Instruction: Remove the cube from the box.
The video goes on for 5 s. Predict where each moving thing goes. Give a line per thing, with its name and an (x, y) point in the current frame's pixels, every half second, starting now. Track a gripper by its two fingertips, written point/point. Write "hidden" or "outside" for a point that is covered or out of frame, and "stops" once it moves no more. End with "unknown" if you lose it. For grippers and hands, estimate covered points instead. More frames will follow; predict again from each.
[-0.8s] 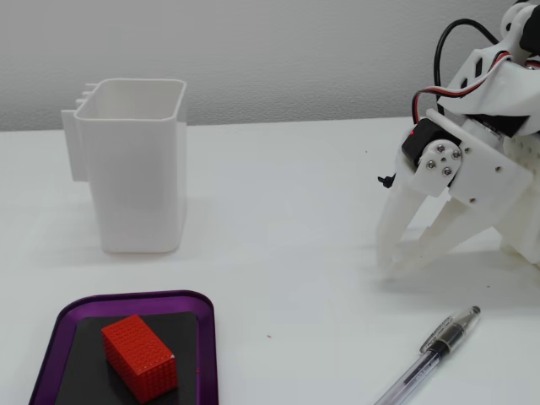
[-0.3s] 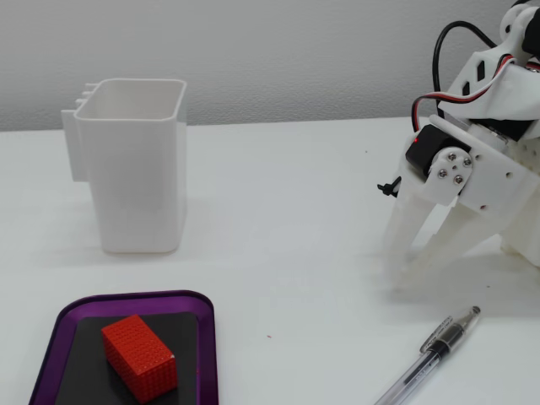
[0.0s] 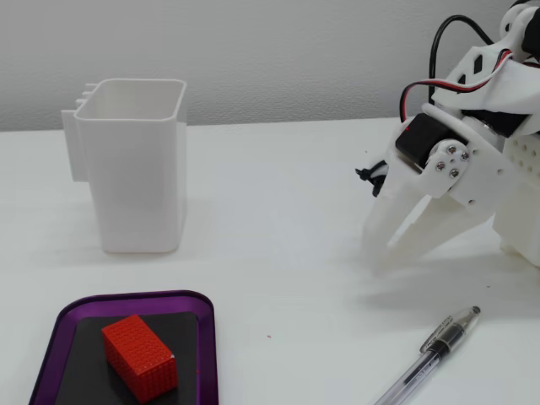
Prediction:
red block: (139, 358) (139, 358) (139, 358) (139, 358) (141, 357) (147, 334) (169, 301) (248, 291) (326, 281) (353, 280) (344, 284)
white robot gripper: (367, 263)/(377, 273) (307, 173)/(337, 191) (158, 273)/(223, 271) (91, 334)/(175, 320) (98, 365)/(182, 345) (112, 352)/(184, 333) (137, 318)/(196, 304) (219, 305)/(273, 294) (301, 292)/(350, 285) (315, 247)/(369, 247) (284, 181)/(349, 190)

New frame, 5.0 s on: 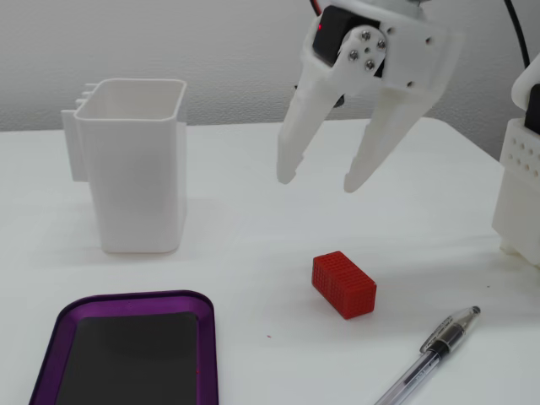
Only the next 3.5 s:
white robot gripper: (284, 181)/(349, 190) (304, 198)/(363, 215) (324, 214)/(376, 239) (341, 235)/(387, 263) (363, 258)/(392, 278) (383, 266)/(392, 278) stops

